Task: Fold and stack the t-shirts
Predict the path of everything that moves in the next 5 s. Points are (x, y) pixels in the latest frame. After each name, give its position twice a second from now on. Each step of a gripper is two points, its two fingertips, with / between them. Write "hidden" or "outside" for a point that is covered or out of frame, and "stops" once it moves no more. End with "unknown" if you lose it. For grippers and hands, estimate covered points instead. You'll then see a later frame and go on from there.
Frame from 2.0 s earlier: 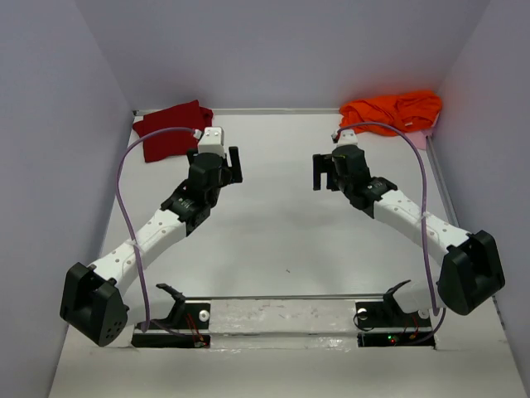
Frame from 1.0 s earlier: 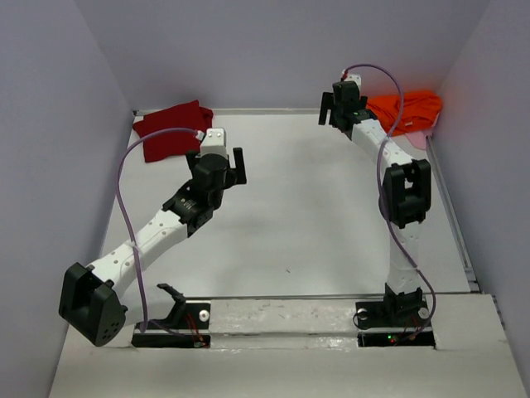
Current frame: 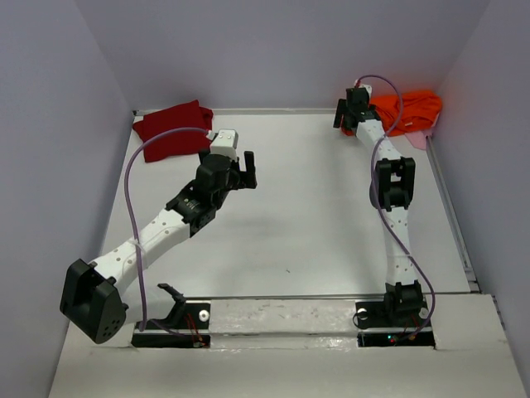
orange t-shirt: (391, 114) (376, 129) (358, 146) (339, 163) (309, 167) (281, 173) (302, 209) (316, 232) (316, 229) (317, 224) (317, 218)
robot's left gripper: (226, 165)/(254, 168) (232, 166)/(260, 171) (229, 166)/(257, 170) (226, 165)/(254, 168) (212, 161)/(242, 160) stops
robot's right gripper: (342, 124)/(361, 127) (342, 129)/(342, 129) (349, 130)/(349, 130) (330, 127)/(330, 127) (284, 128)/(284, 128) (305, 103)/(305, 103) (335, 166)/(335, 166) (336, 183)/(349, 180) (323, 190)/(342, 185) (313, 201)/(319, 198) (330, 177)/(330, 177)

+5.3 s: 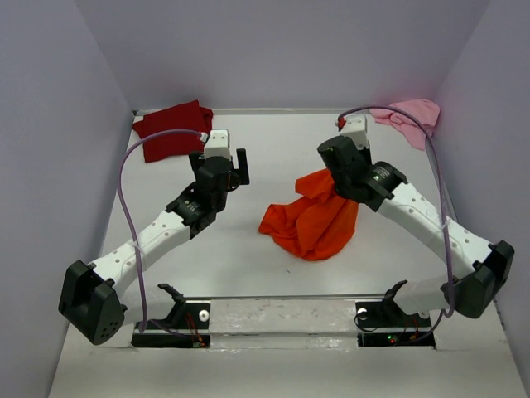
orange t-shirt: (317, 215) (338, 211) (289, 216) (289, 222) (288, 228) stops
robot's right gripper: (363, 162)/(363, 162) (331, 169)/(331, 169) (296, 177)/(296, 177) (334, 213)/(343, 210) (323, 213)/(341, 206) (304, 245)/(316, 235) (296, 252)/(307, 242) (301, 244)/(312, 235) (314, 236)/(314, 236) (313, 218)/(313, 218) (323, 184)/(323, 184)

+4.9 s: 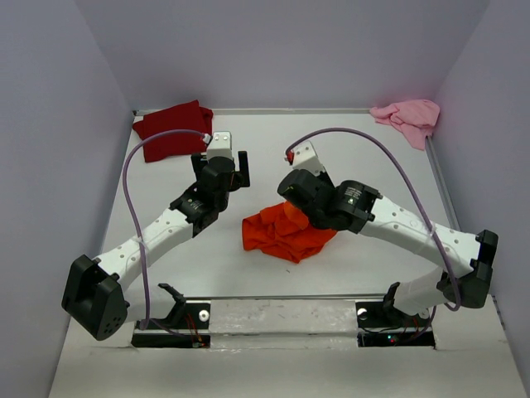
orange t-shirt: (290, 230) (291, 226) (314, 178) (342, 187) (344, 201) (296, 209) (255, 193) (303, 177) (330, 198) (317, 205) (312, 208)
robot's left gripper: (212, 168)/(242, 167) (213, 168)/(242, 167) (215, 168)/(244, 168) (250, 180)/(276, 180) (278, 185)/(306, 191) (203, 190)/(234, 187) (200, 194)/(231, 190) (213, 192)/(244, 191) (216, 190)/(247, 190) (199, 179)/(233, 178) (178, 185)/(211, 180)
robot's right gripper: (321, 187)/(321, 187) (331, 159)/(331, 159) (370, 86)/(370, 86) (377, 93)/(377, 93) (343, 121)/(343, 121) (235, 141)/(235, 141) (256, 99)/(256, 99) (364, 102)/(364, 102) (341, 130)/(341, 130) (266, 184)/(266, 184) (231, 214)/(242, 203)

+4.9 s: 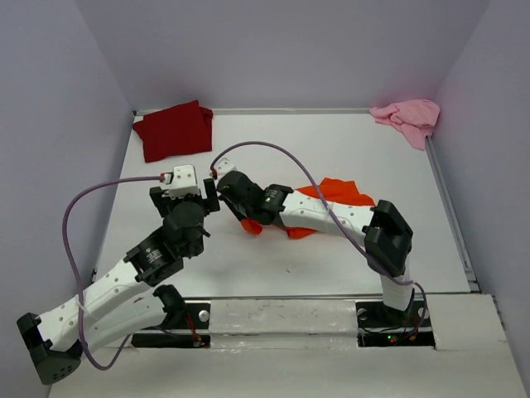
orange t-shirt: (313, 207) (309, 208) (309, 208) (309, 208) (309, 208) (311, 207) (302, 195) (275, 166) (332, 195) (312, 208) (260, 181)
robot's left gripper: (174, 188)/(207, 183) (189, 182)/(221, 180) (186, 182)/(218, 179) (188, 182)/(220, 180) (189, 182)/(221, 180) (183, 181)/(216, 177) (182, 183)/(214, 178) (183, 183)/(215, 179) (187, 186)/(219, 183) (174, 188)/(205, 182) (153, 194)/(184, 181)
robot's right gripper: (239, 203)/(240, 202) (245, 225)/(260, 212) (246, 239)/(258, 226) (251, 240)/(263, 228) (259, 228)/(259, 228) (261, 219)/(261, 219) (254, 148)/(254, 148) (290, 84)/(290, 84) (387, 95)/(387, 95) (280, 135)/(280, 135) (213, 130)/(213, 130)

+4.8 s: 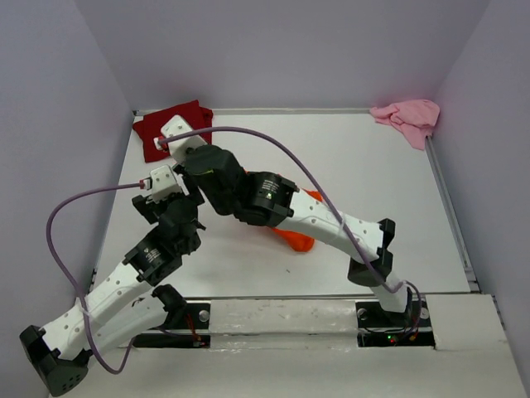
orange t-shirt: (263, 201) (255, 149) (294, 187) (334, 224) (335, 225) (340, 224) (341, 225) (340, 228) (340, 230) (339, 229) (345, 226)
robot's left gripper: (153, 194)/(184, 181) (157, 193)/(188, 181) (173, 190)/(204, 182) (223, 177)/(252, 178) (215, 175)/(245, 176) (228, 183)/(256, 185) (220, 176)/(249, 177) (214, 175)/(244, 175) stops
robot's right gripper: (201, 146)/(201, 146) (353, 68)/(353, 68) (327, 148)/(327, 148) (336, 159)/(336, 159) (351, 155)/(351, 155) (404, 159)/(404, 159) (380, 163)/(409, 169) (326, 222)/(350, 219) (330, 226)/(336, 226) (343, 215)/(343, 215) (391, 189)/(392, 189)

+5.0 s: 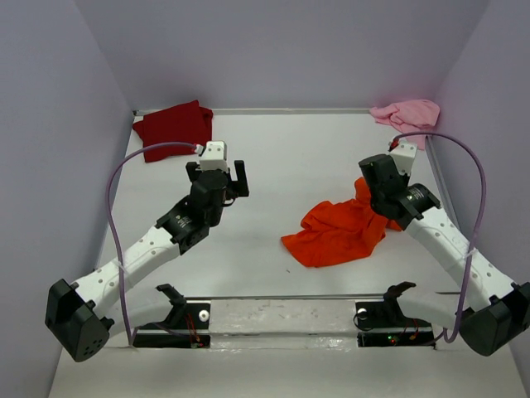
orange t-shirt: (345, 226) (344, 229) (344, 229) (344, 228) (344, 228) (338, 218) (333, 207) (322, 215) (311, 223) (300, 231) (300, 231)
robot's left gripper: (212, 174)/(242, 173) (211, 173)/(241, 173) (211, 173)/(241, 173) (210, 173)/(240, 173) (209, 173)/(239, 172) (209, 173)/(239, 172) (208, 173)/(238, 172) (206, 172)/(236, 171) (205, 172)/(235, 171) (217, 180)/(246, 179) (210, 184)/(238, 182)
robot's right gripper: (391, 189)/(392, 189) (355, 197)/(378, 199) (322, 226)/(340, 224) (318, 234)/(335, 232) (327, 235)/(327, 235) (320, 206)/(320, 206) (302, 187)/(302, 187) (262, 251)/(262, 251) (242, 266)/(257, 254) (256, 246)/(272, 235) (257, 243)/(266, 236)

